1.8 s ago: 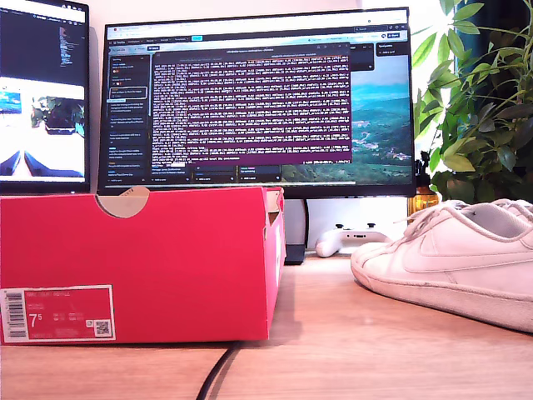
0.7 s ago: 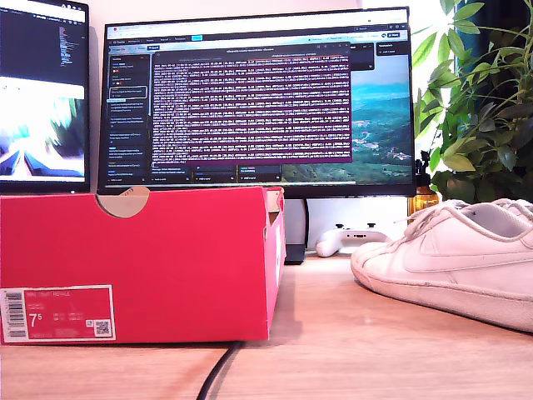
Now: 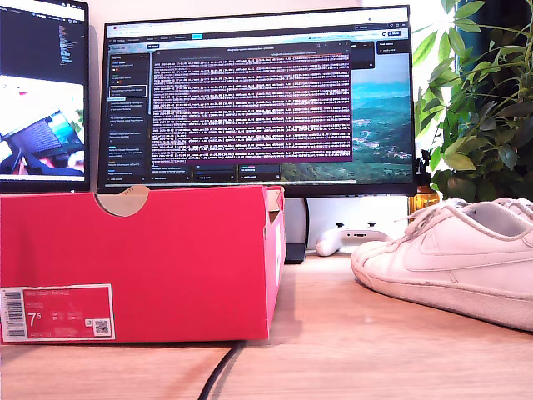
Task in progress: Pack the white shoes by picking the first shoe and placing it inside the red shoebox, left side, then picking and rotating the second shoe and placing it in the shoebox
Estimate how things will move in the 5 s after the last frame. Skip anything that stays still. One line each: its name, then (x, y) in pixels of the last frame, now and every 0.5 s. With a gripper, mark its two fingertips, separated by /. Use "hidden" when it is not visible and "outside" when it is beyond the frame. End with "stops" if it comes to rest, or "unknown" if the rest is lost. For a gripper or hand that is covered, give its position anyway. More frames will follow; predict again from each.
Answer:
white sneaker: (466, 265) (466, 265) (466, 265) (466, 265) (466, 265) (468, 266) (439, 213) (319, 100) (230, 98) (180, 157) (160, 233)
right gripper: outside outside outside (479, 174)/(506, 178) (479, 245)/(507, 231) (474, 278)/(492, 257) (414, 214)/(433, 203) (282, 79)/(305, 80) (194, 72)/(223, 82) (147, 128)/(175, 138) (133, 208)/(155, 217)

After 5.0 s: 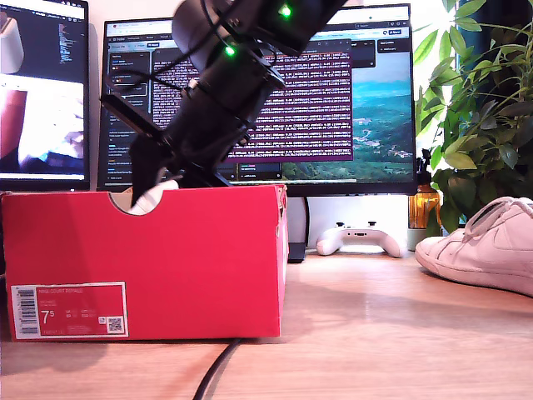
white sneaker: (160, 233) (159, 238) (158, 243) (157, 248) stops
right gripper: (133, 208)/(155, 217) (122, 202)/(145, 215) (110, 195)/(136, 213) (98, 188)/(127, 211) (192, 183)/(224, 196) (287, 178)/(321, 180) (381, 173)/(419, 165) (510, 138)/(531, 125) outside outside outside

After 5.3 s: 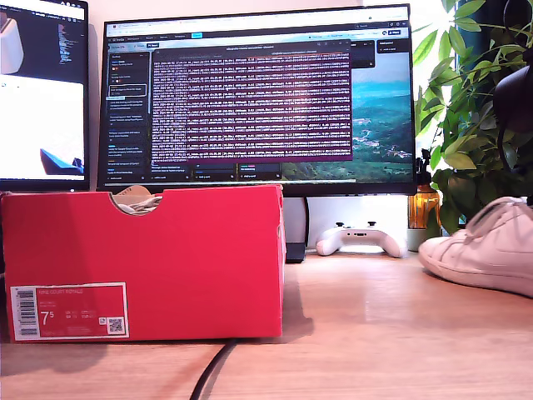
white sneaker: (506, 249) (474, 197) (432, 115) (349, 24) (286, 47) (250, 127) (237, 165) (237, 201) hidden hidden hidden
right gripper: outside outside outside (402, 27)/(411, 22) (333, 40)/(342, 35) (296, 101)/(303, 99) (265, 138)/(273, 136) (261, 172)/(269, 168) (231, 162)/(240, 156) (242, 161)/(249, 157) (265, 166)/(269, 163)

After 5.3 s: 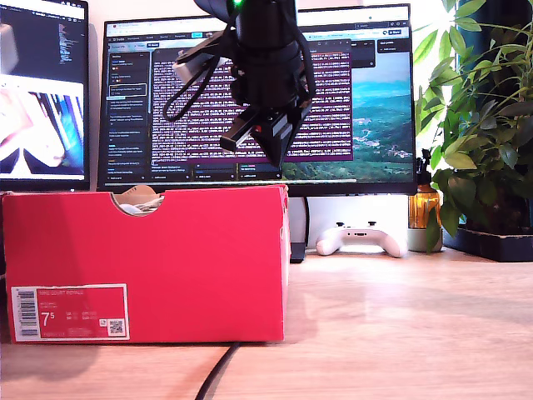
right gripper: (277, 168)/(280, 167) (323, 174)/(327, 173) (360, 167)/(365, 167) (439, 167)/(444, 167) outside outside outside outside outside outside outside
left gripper: outside outside (38, 109)/(42, 104) (44, 73)/(48, 68) outside outside outside outside outside outside outside

